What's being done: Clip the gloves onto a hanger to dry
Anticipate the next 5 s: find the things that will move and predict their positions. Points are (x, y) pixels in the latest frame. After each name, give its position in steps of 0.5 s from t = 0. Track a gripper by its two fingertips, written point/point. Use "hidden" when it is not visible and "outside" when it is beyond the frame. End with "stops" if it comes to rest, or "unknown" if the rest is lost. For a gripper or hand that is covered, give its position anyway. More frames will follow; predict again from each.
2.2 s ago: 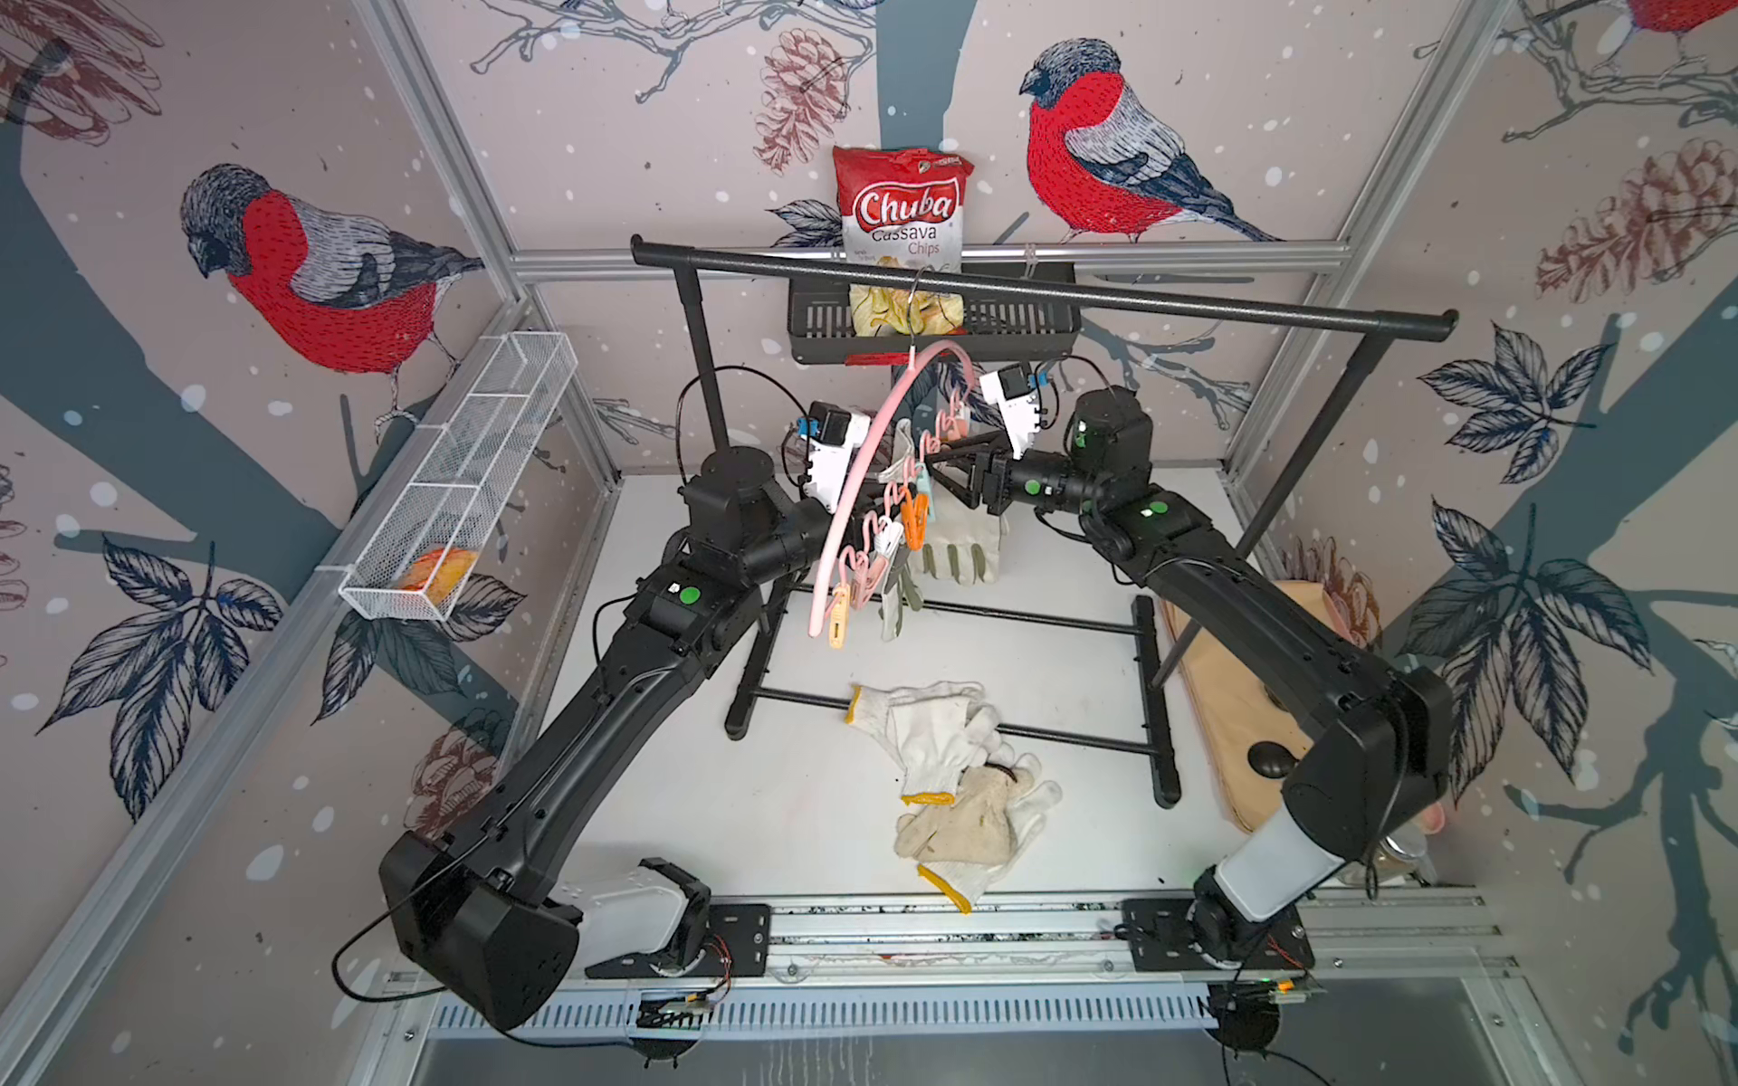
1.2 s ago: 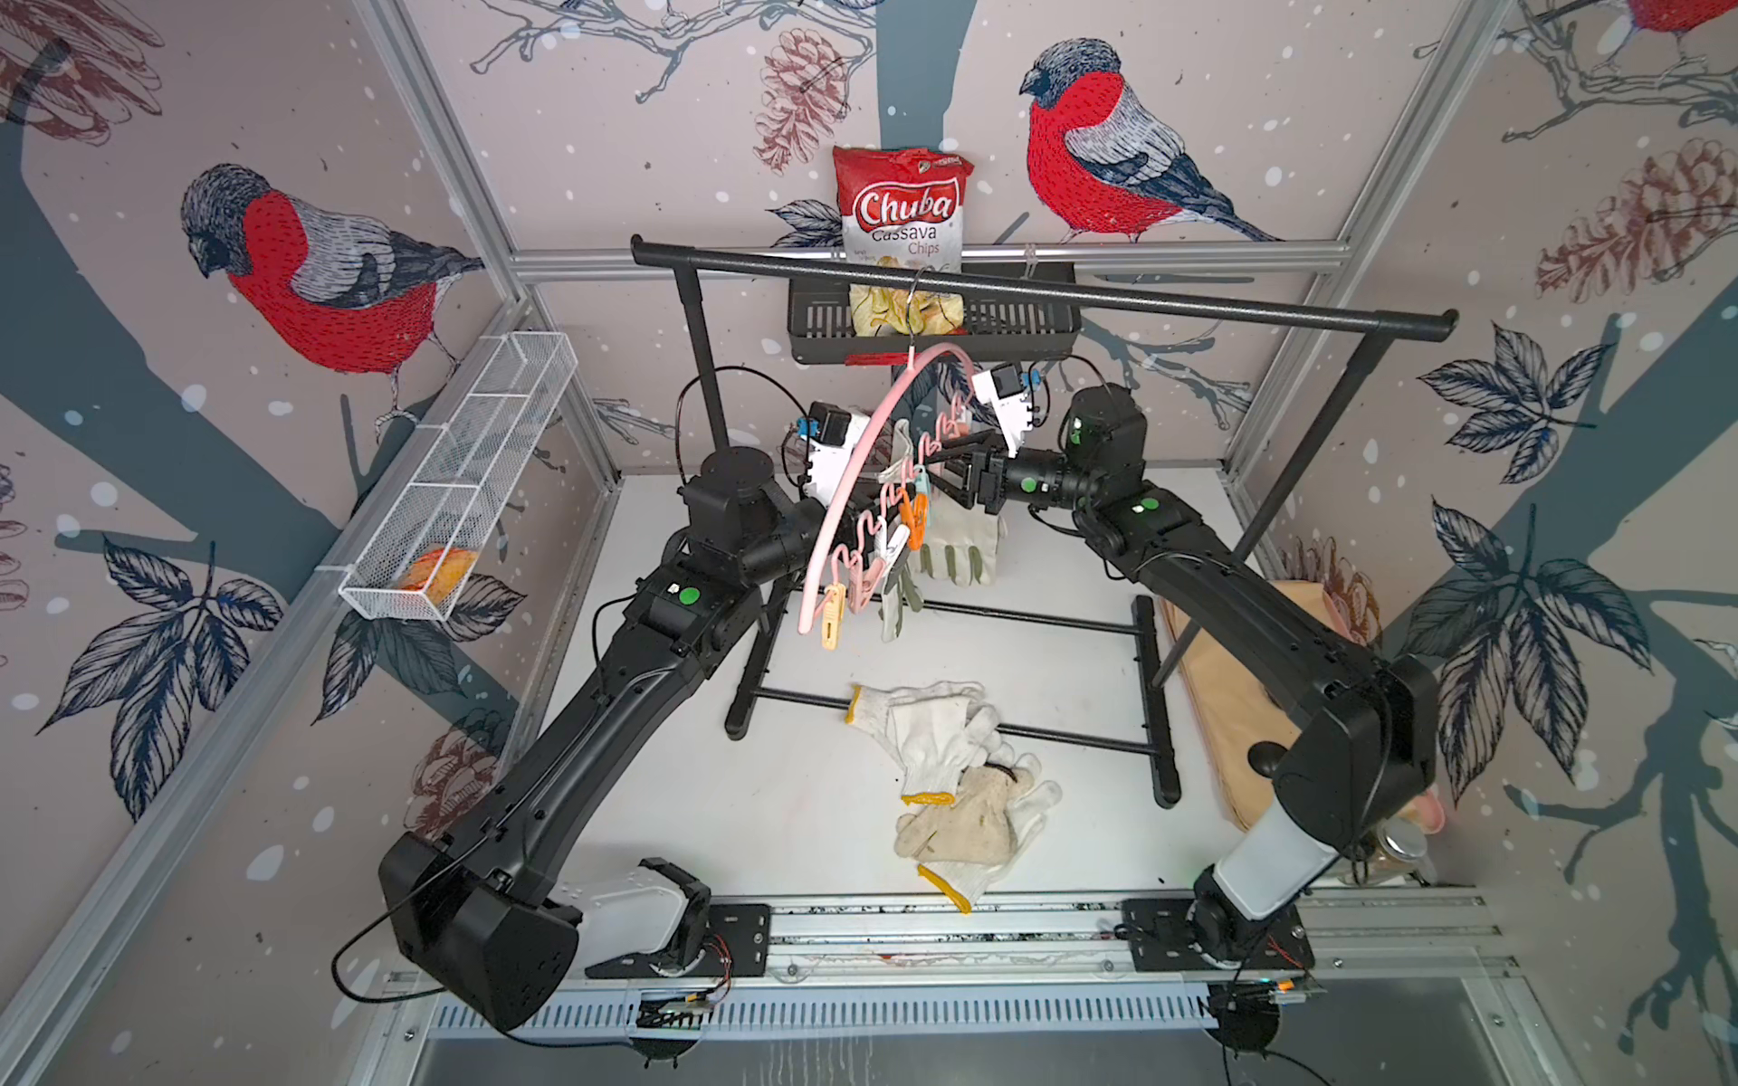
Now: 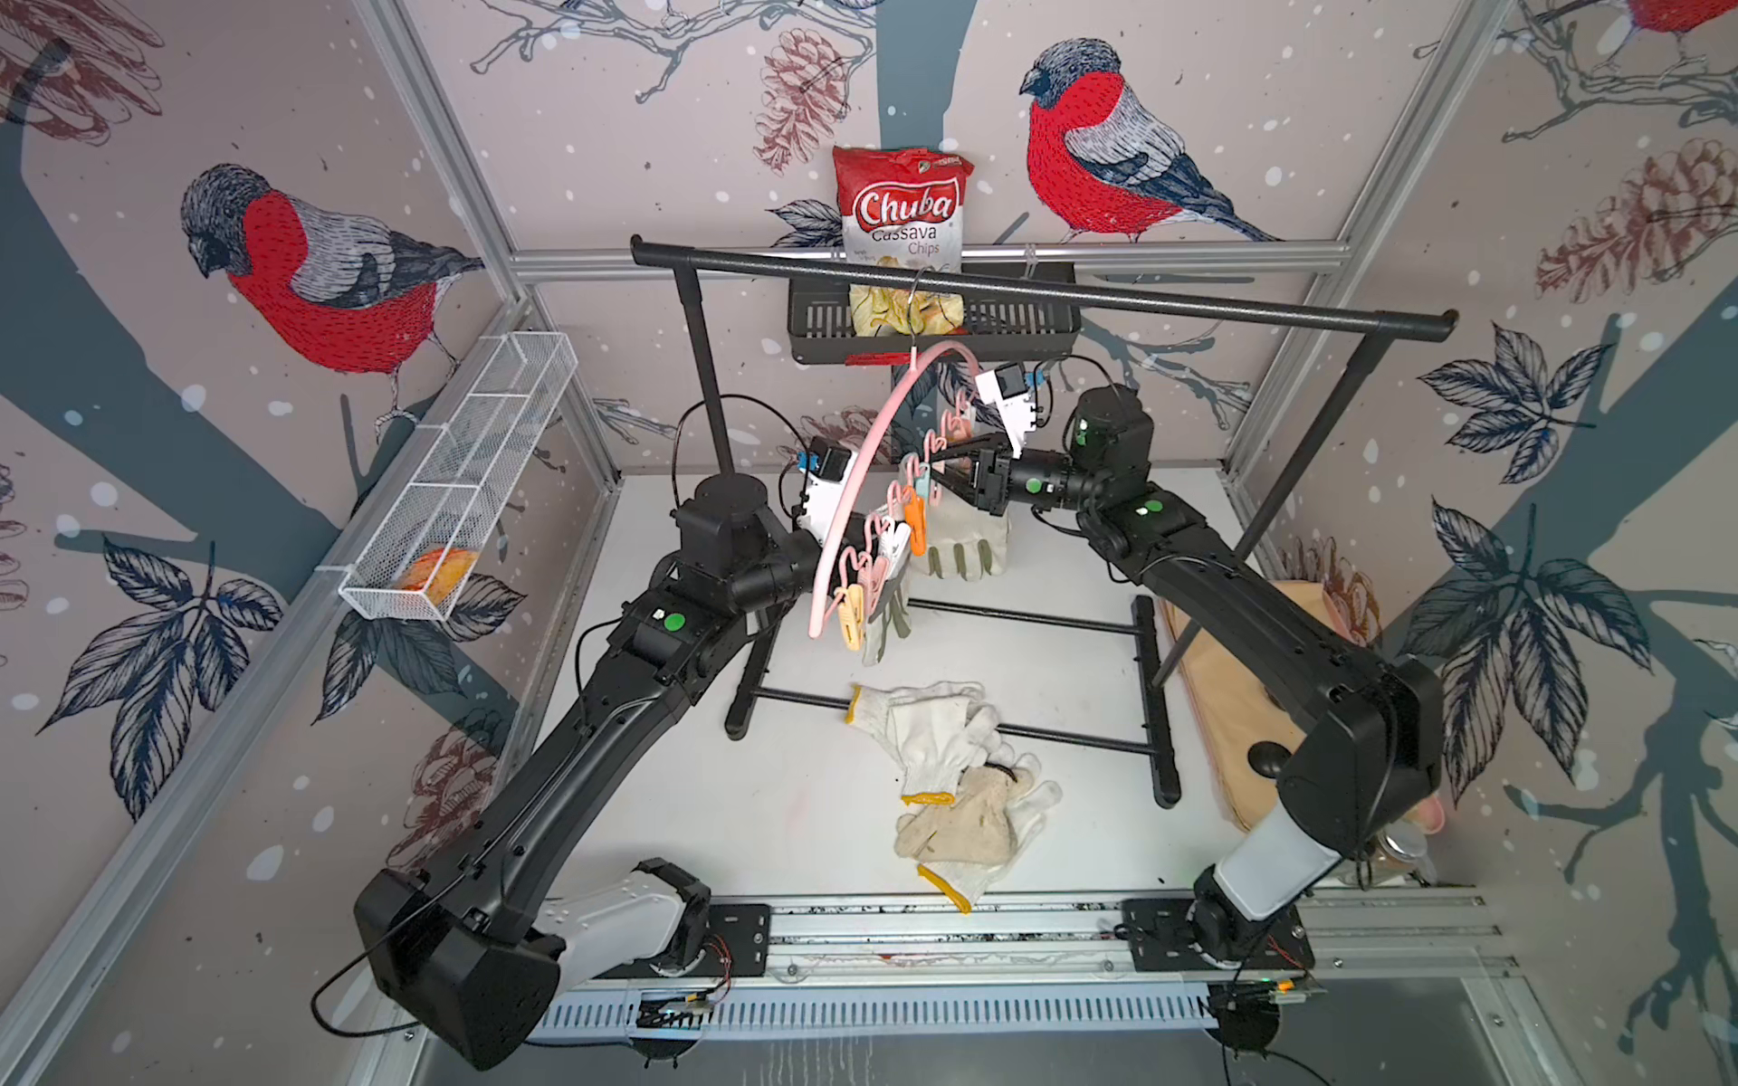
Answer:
pink clip hanger: (888, 489) (883, 484) (876, 479) (878, 480) (883, 484) (887, 487) (913, 493) (884, 480) (854, 466) stops
grey-striped work glove: (888, 576) (902, 600) (915, 593) (922, 588) (928, 579) (937, 565) (942, 569) (934, 556) stops
robot's left gripper: (904, 528)/(905, 529) (910, 580)/(911, 581) (915, 555)/(916, 556) (914, 557)/(915, 559) (913, 551)/(913, 553) (921, 533)/(922, 535) (921, 516)/(922, 518) (920, 514)/(920, 516) (879, 493)/(892, 512) (834, 524)/(852, 540) (787, 577)/(815, 590)
robot's right gripper: (918, 462)/(923, 457) (922, 463)/(927, 458) (925, 465)/(929, 460) (926, 466)/(930, 461) (926, 468)/(930, 462) (927, 467)/(931, 462) (929, 468)/(933, 463) (931, 469)/(941, 457) (961, 470)/(978, 451) (991, 488)/(1012, 473) (996, 589)/(1019, 581)

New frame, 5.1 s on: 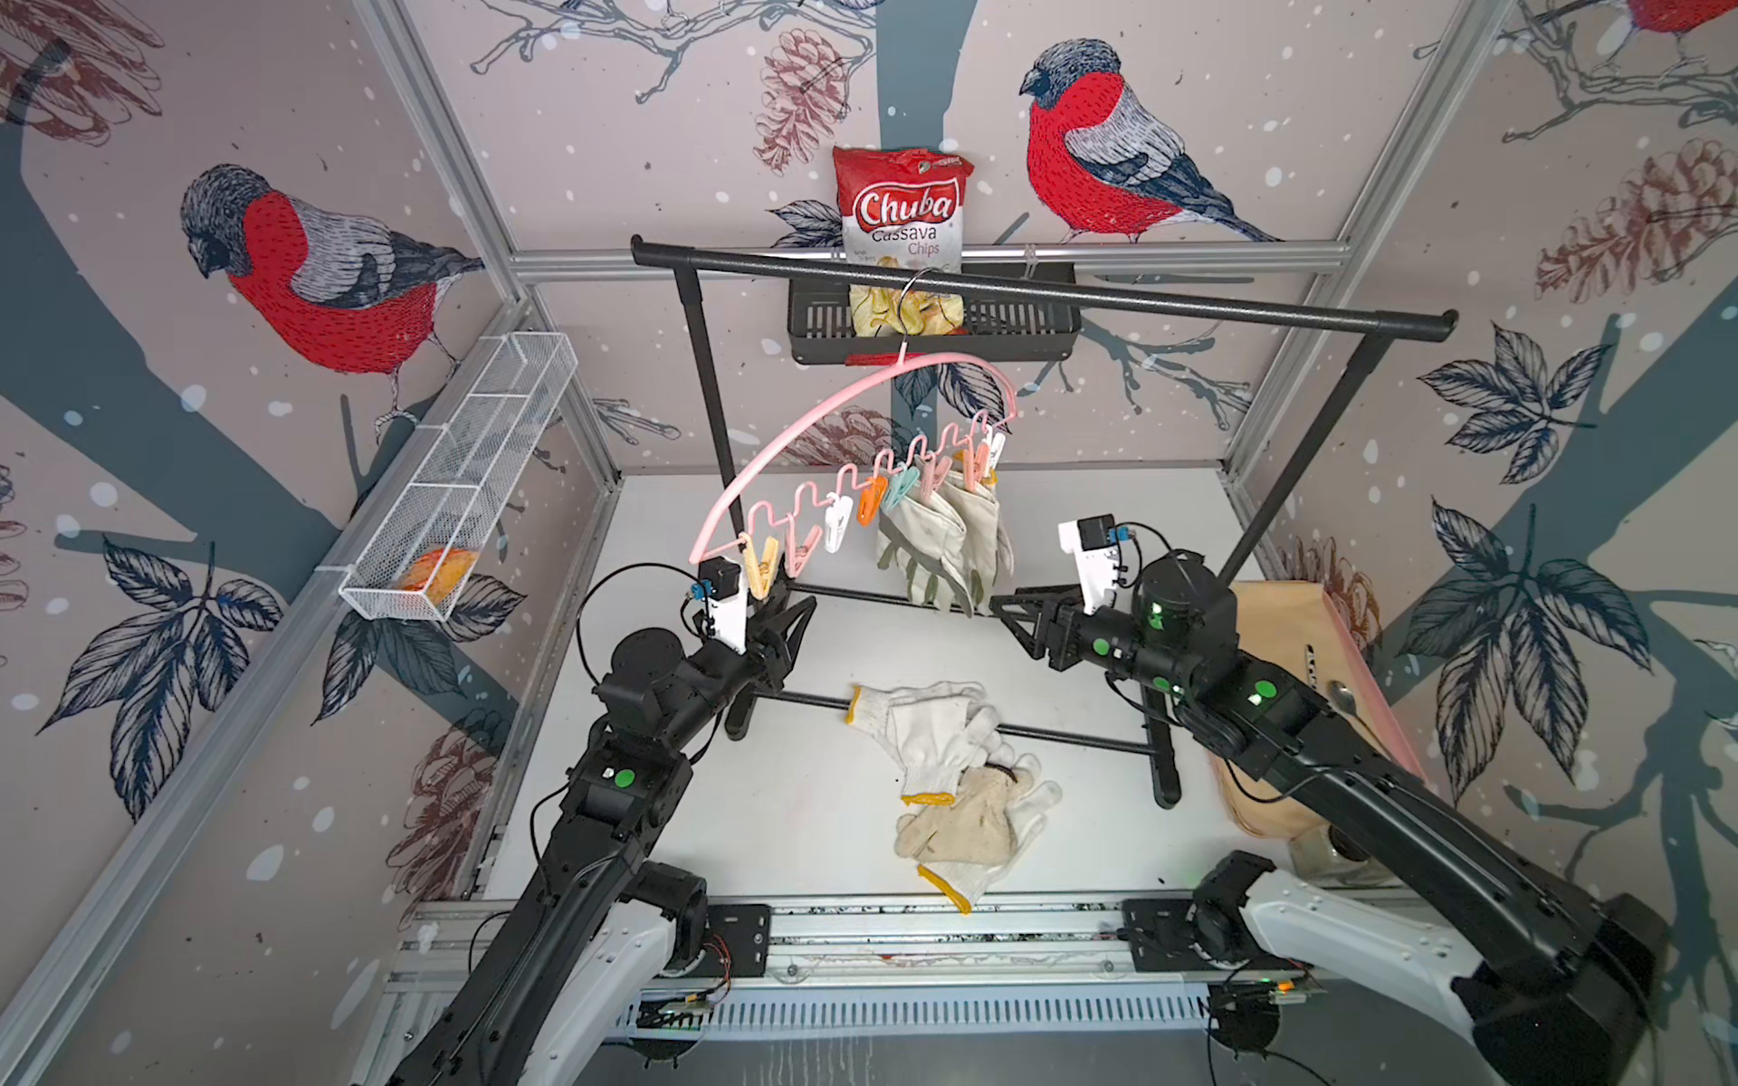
pink clip hanger: (855, 467) (861, 474) (867, 481) (875, 483) (889, 489) (897, 492) (915, 493) (933, 494) (950, 492) stops
grey-striped work glove: (931, 546) (930, 553) (933, 556) (931, 553) (938, 555) (930, 549) (911, 550) (892, 551) stops
grey-striped work glove: (969, 532) (967, 534) (967, 533) (959, 527) (955, 525) (938, 515) (914, 513) (890, 511) stops
white glove with yellow cuff: (983, 798) (983, 798) (983, 798) (982, 798) (979, 797) (973, 785) (962, 757) (951, 729) (942, 727) (935, 723) (909, 679)
robot's left gripper: (787, 587)/(814, 601) (816, 640)/(836, 668) (836, 705)/(844, 739) (826, 708)/(836, 741) (824, 707)/(834, 740) (823, 700)/(835, 733) (843, 683)/(857, 720) (874, 693)/(881, 726) (884, 668)/(894, 702) (908, 687)/(909, 689) (894, 654)/(895, 656)
robot's right gripper: (992, 602)/(1015, 595) (960, 686)/(983, 663) (957, 775)/(957, 732) (963, 795)/(953, 757) (947, 784)/(944, 772) (935, 753)/(935, 752) (953, 701)/(954, 700) (968, 677)/(969, 676) (958, 676)/(958, 675) (951, 678)/(952, 676) (972, 653)/(987, 631)

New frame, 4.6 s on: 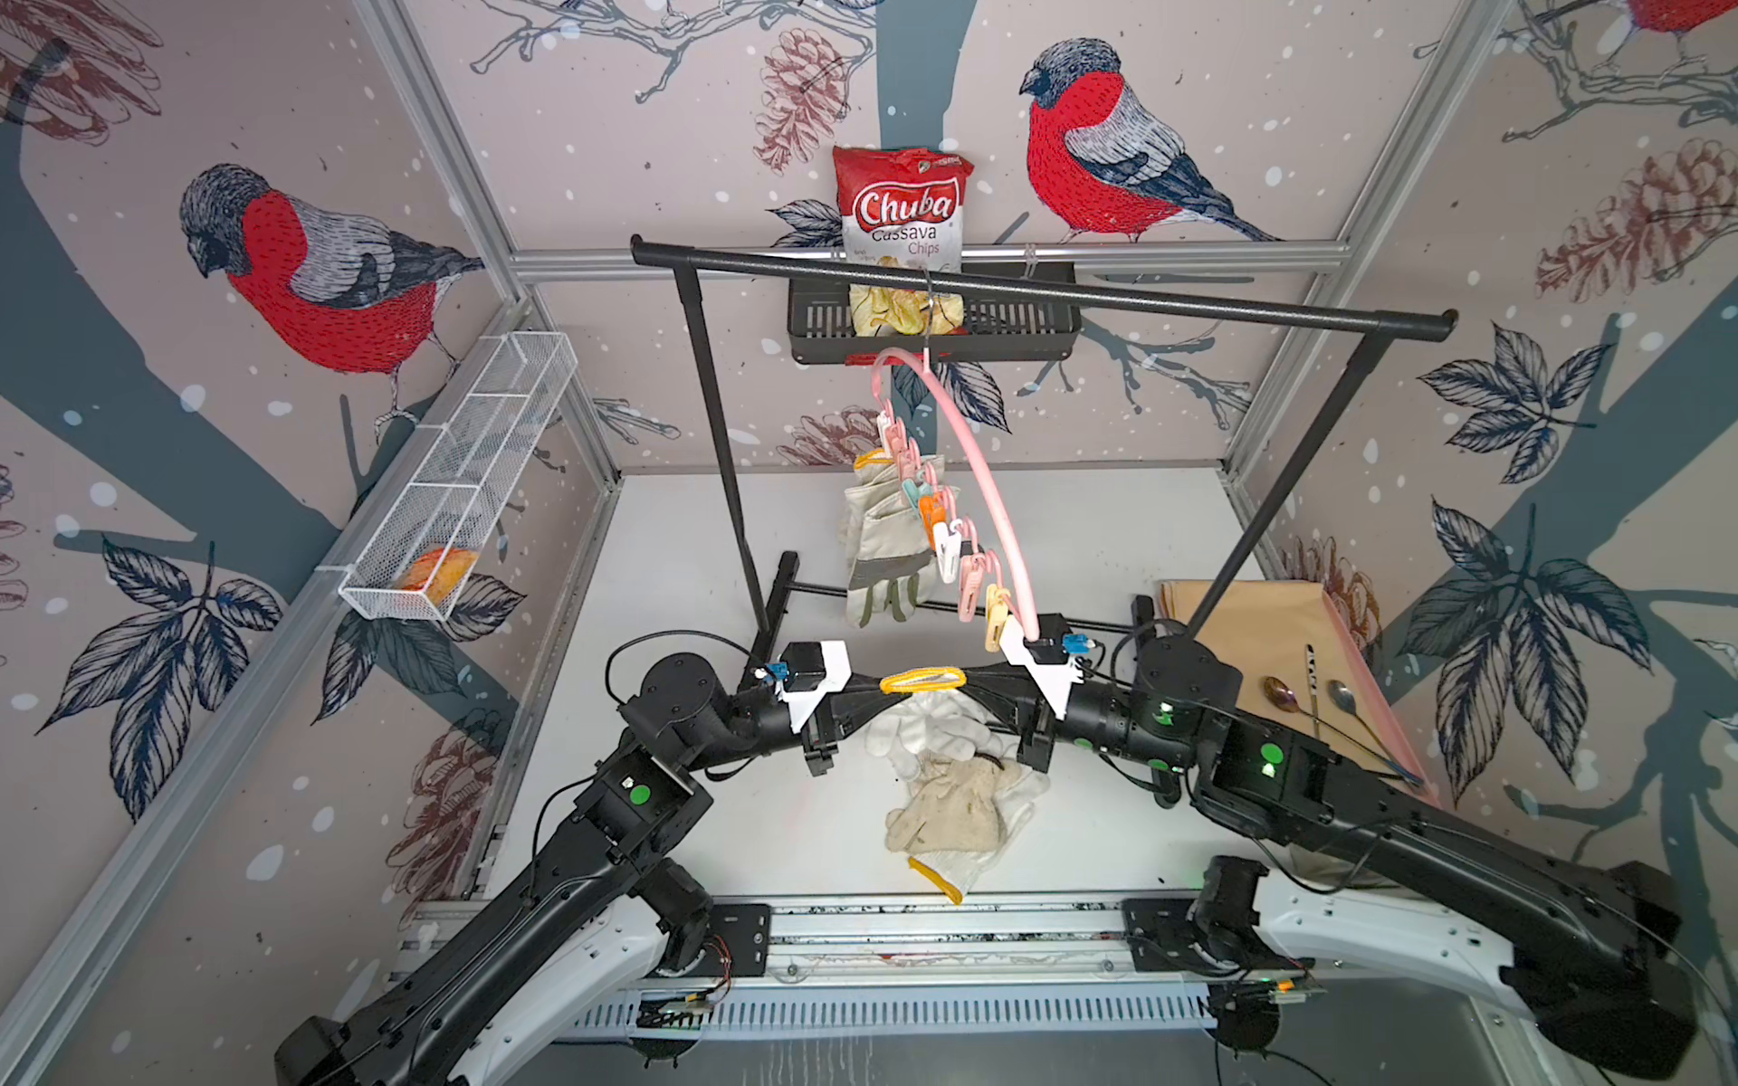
pink clip hanger: (956, 491) (958, 491) (956, 491) (956, 491) (959, 491) (961, 491) (959, 491) (957, 491) (946, 494) (918, 498) (898, 493)
grey-striped work glove: (888, 554) (896, 546) (896, 543) (902, 543) (908, 543) (912, 543) (910, 544) (908, 545) (909, 547) (919, 553) (933, 555)
grey-striped work glove: (877, 516) (883, 512) (885, 510) (888, 510) (891, 510) (894, 511) (894, 513) (894, 515) (899, 516) (921, 517) (945, 520)
white glove with yellow cuff: (934, 722) (903, 668) (877, 597) (891, 557) (901, 541) (906, 525) (903, 506) (901, 487) stops
robot's left gripper: (909, 686)/(910, 690) (889, 640)/(891, 642) (862, 567)/(864, 569) (877, 519)/(879, 520) (889, 504)/(890, 505) (900, 487)/(903, 488) (885, 480)/(887, 480) (845, 437)/(847, 437) (870, 419)/(872, 420) stops
robot's right gripper: (952, 678)/(952, 677) (991, 633)/(1009, 614) (1027, 544)/(1047, 539) (1008, 543)/(1027, 534) (1003, 523)/(1021, 513) (987, 516)/(1004, 505) (990, 509)/(1006, 496) (992, 509)/(1008, 498) (982, 503)/(997, 491) (939, 513)/(955, 495) (965, 506)/(981, 494)

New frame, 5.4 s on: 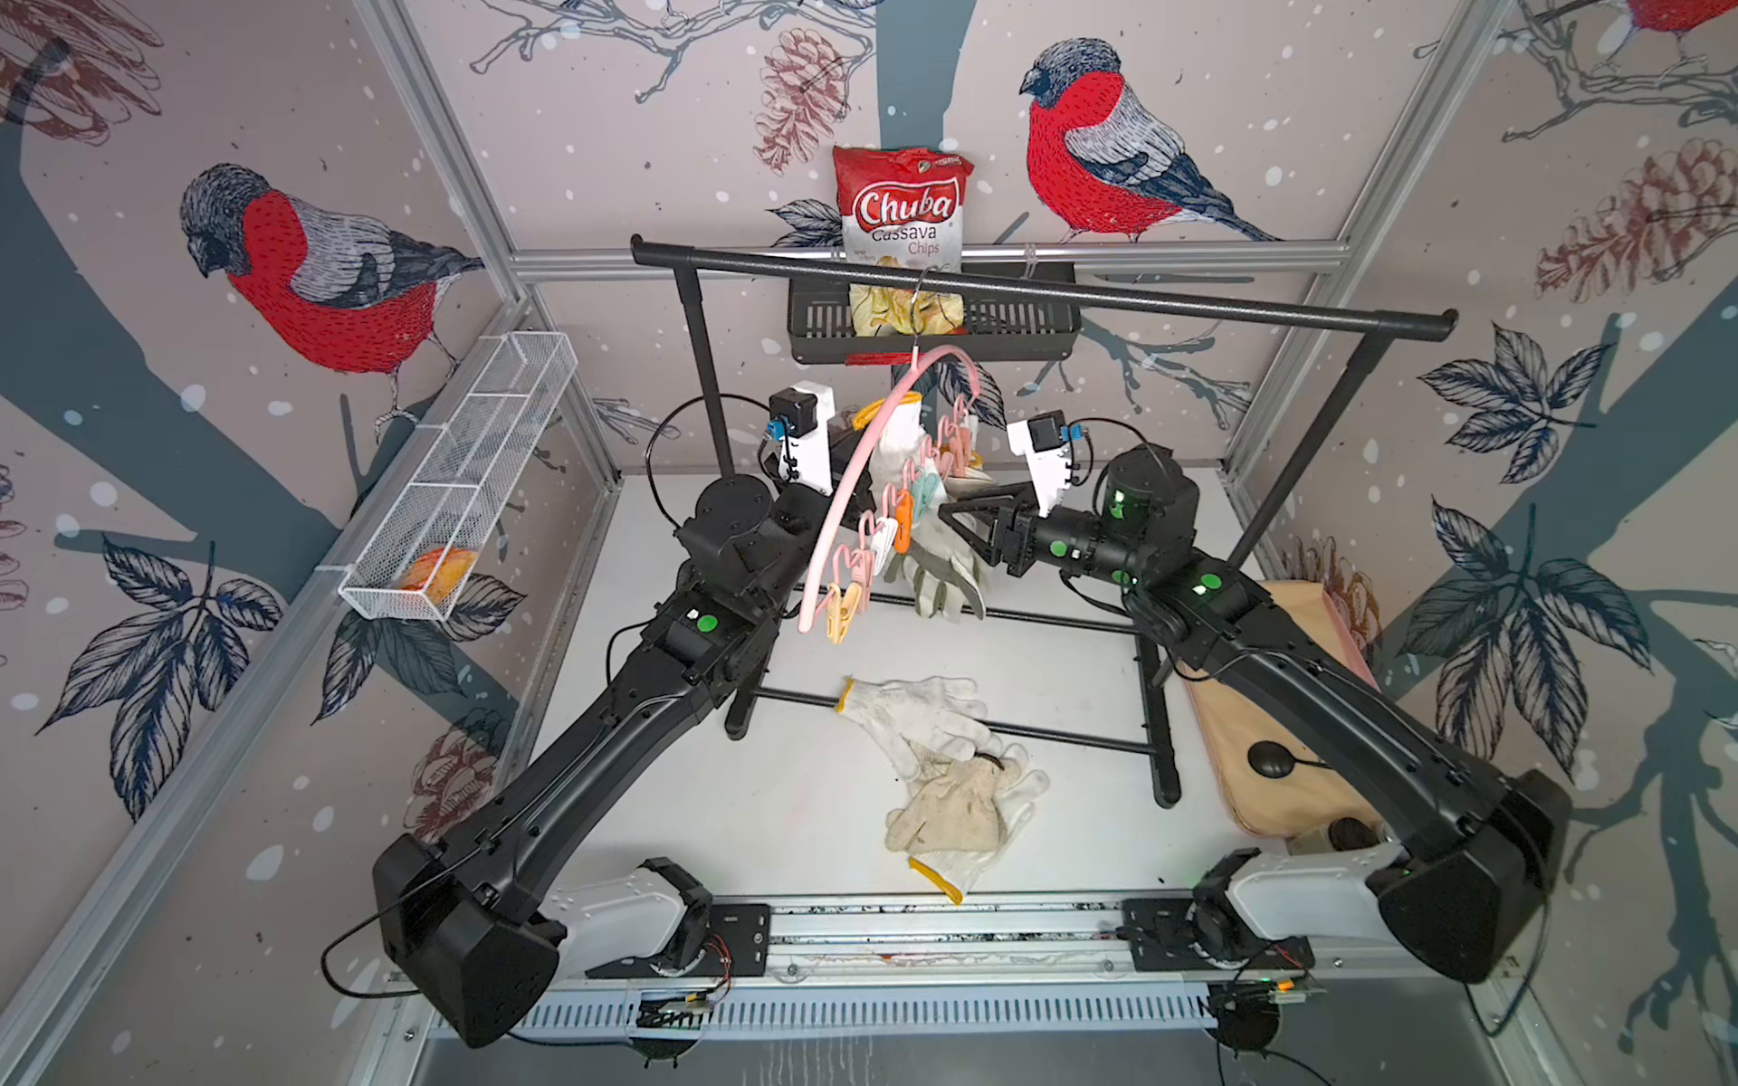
pink clip hanger: (885, 489) (888, 489) (887, 488) (885, 486) (890, 487) (894, 489) (897, 488) (900, 491) (907, 493) (920, 496) (929, 494)
grey-striped work glove: (959, 521) (948, 521) (944, 520) (941, 519) (939, 519) (937, 519) (939, 516) (936, 515) (928, 513) (914, 510) (907, 510)
white glove with yellow cuff: (899, 481) (896, 481) (893, 479) (887, 477) (885, 475) (883, 475) (885, 539) (898, 579) (904, 571) stops
robot's left gripper: (871, 423)/(873, 424) (869, 424)/(871, 424) (865, 424)/(867, 424) (859, 421)/(861, 422) (858, 421)/(860, 422) (855, 424)/(857, 424) (864, 515)/(866, 516) (895, 553)/(896, 554) (903, 545)/(904, 547) (907, 535)/(909, 537) (905, 523)/(906, 525)
robot's right gripper: (940, 511)/(958, 499) (917, 501)/(936, 489) (903, 497)/(922, 484) (896, 490)/(916, 477) stops

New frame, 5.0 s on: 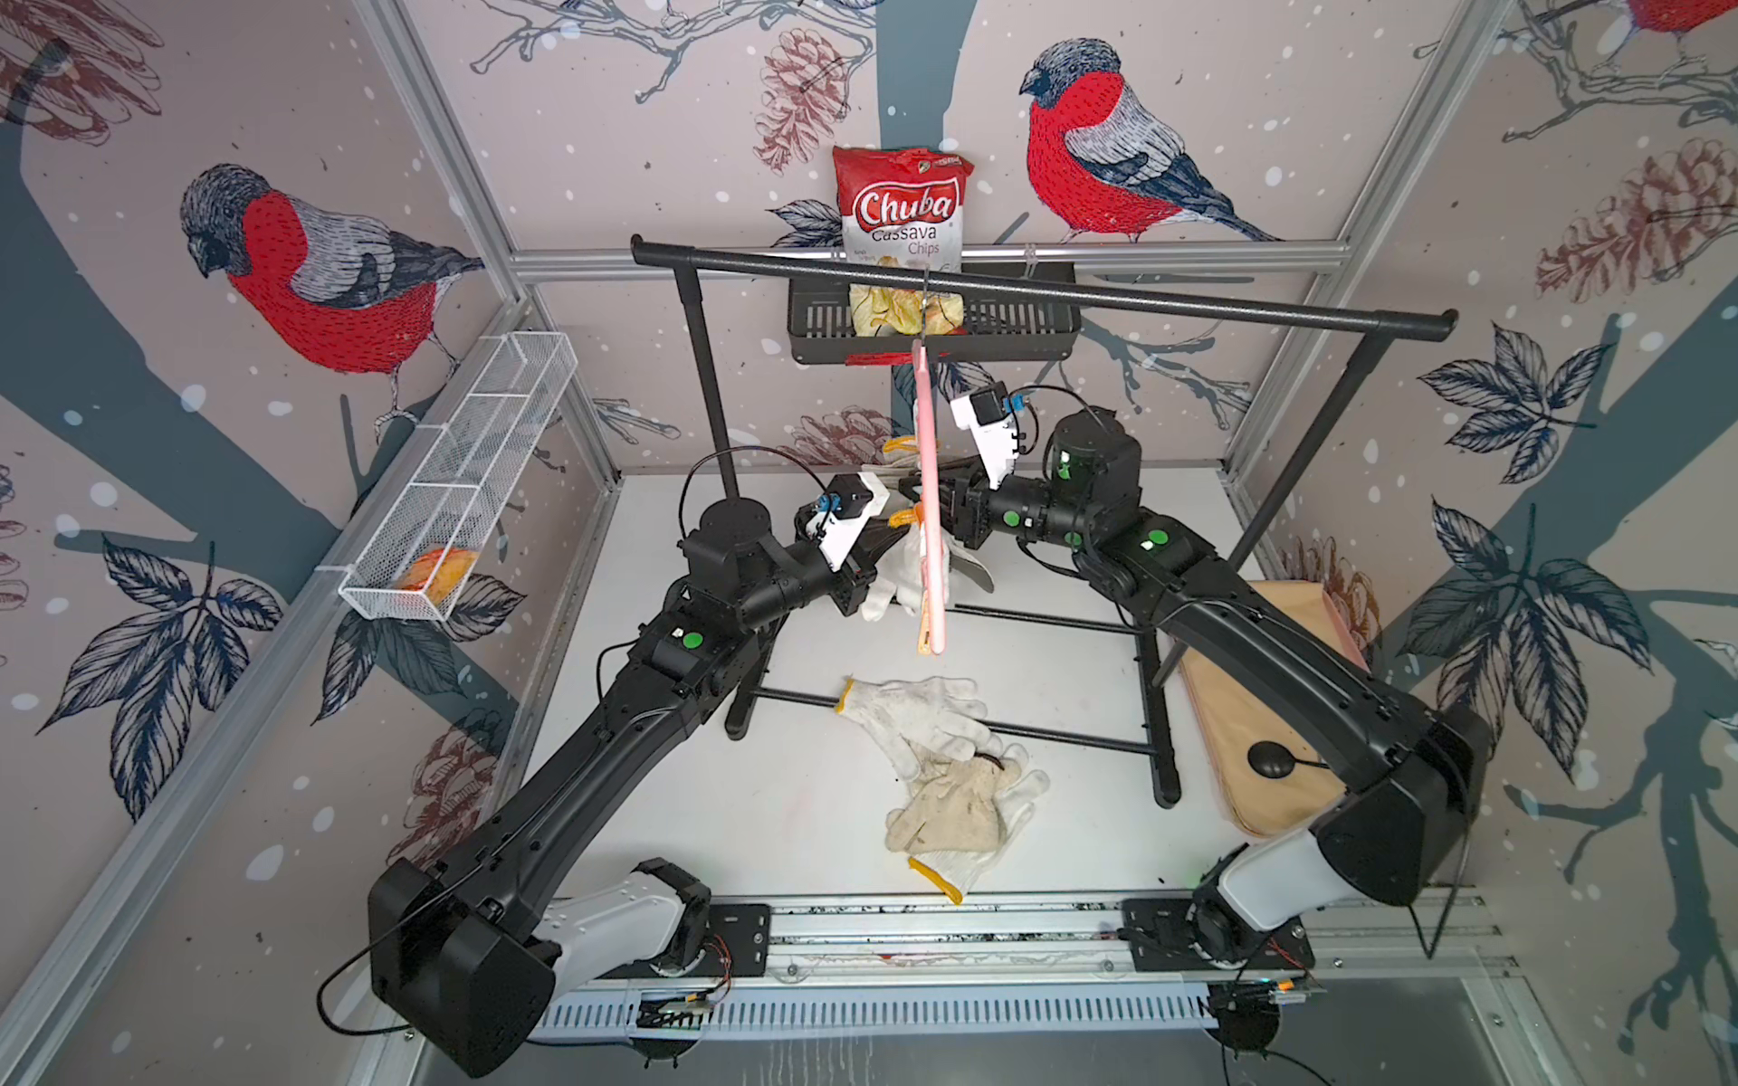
pink clip hanger: (929, 494) (915, 497) (905, 491) (934, 492) (946, 494) (951, 493) (956, 491) (914, 493) (879, 484) stops
grey-striped work glove: (907, 510) (915, 513) (938, 515) (924, 510) (893, 511) (889, 512) (885, 513) (920, 517) (955, 522) stops
white glove with yellow cuff: (904, 565) (910, 562) (910, 555) (898, 559) (893, 559) (892, 555) (891, 551) (876, 543) (873, 534) stops
robot's left gripper: (905, 523)/(906, 525) (901, 521)/(902, 523) (895, 521)/(896, 522) (893, 519)/(894, 520) (894, 517)/(895, 518) (878, 512)/(880, 513) (869, 513)/(871, 514) (841, 501)/(843, 502) (860, 492)/(861, 493) stops
robot's right gripper: (901, 485)/(909, 478) (894, 490)/(916, 472) (920, 484)/(951, 459) (929, 478)/(959, 457) (924, 481)/(954, 459) (918, 487)/(941, 465) (912, 503)/(930, 477) (909, 503)/(927, 470) stops

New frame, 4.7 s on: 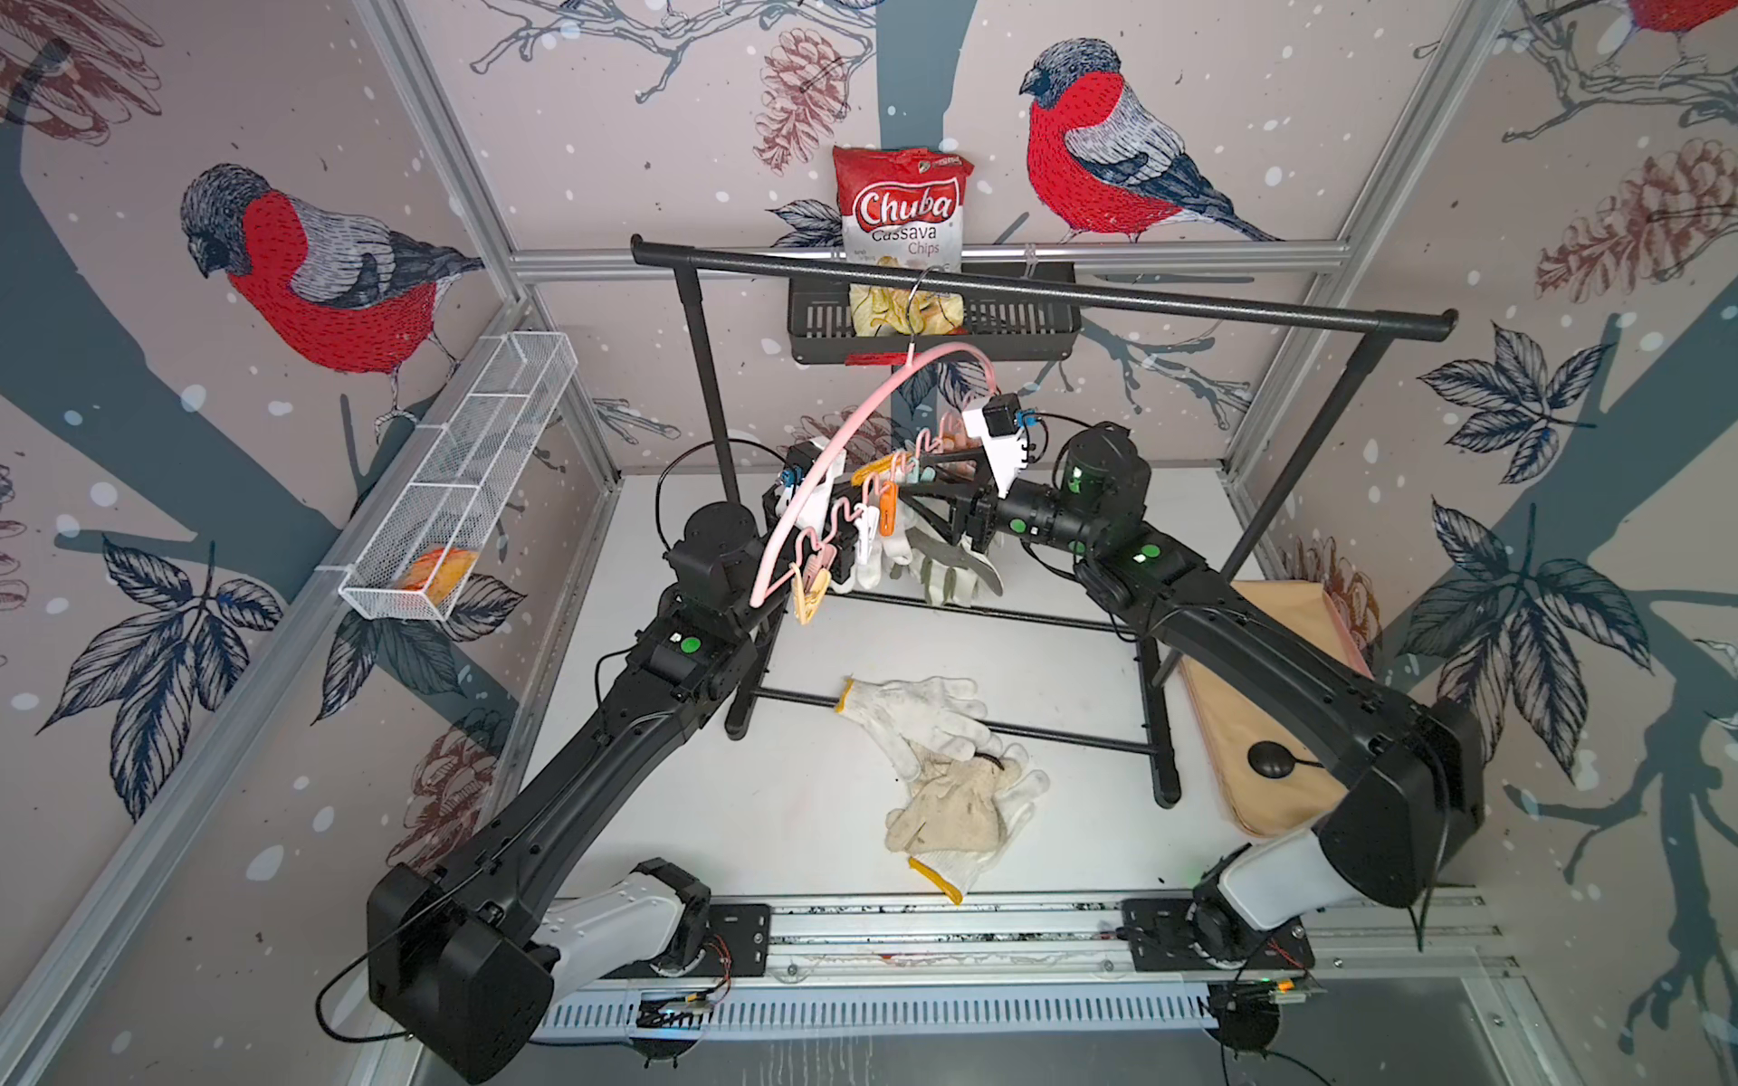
pink clip hanger: (872, 475) (881, 481) (883, 477) (877, 477) (876, 479) (877, 481) (896, 489) (912, 494) (928, 496) stops
grey-striped work glove: (967, 519) (953, 515) (952, 509) (960, 515) (967, 522) (969, 524) (964, 521) (945, 516) (920, 516) (906, 516) (896, 509)
white glove with yellow cuff: (880, 524) (882, 524) (879, 532) (883, 567) (892, 572) (902, 576) (910, 562) (899, 557) (897, 557) (894, 557) (915, 563)
robot's left gripper: (867, 481)/(868, 482) (867, 481)/(869, 482) (866, 489)/(868, 490) (871, 555)/(873, 556) (884, 540)/(885, 542) (896, 538)/(897, 540) (893, 528)/(894, 530) (895, 515)/(896, 516) (895, 514)/(896, 516) (890, 517)/(891, 519) (867, 520)/(879, 536)
robot's right gripper: (901, 491)/(922, 463) (901, 484)/(916, 465) (902, 477)/(910, 467) (904, 476)/(911, 467) (910, 488)/(916, 478) (913, 488)/(919, 478) (915, 488)/(920, 478) (916, 488)/(921, 478) (915, 488)/(922, 476) (918, 492)/(937, 460) (949, 489)/(974, 459)

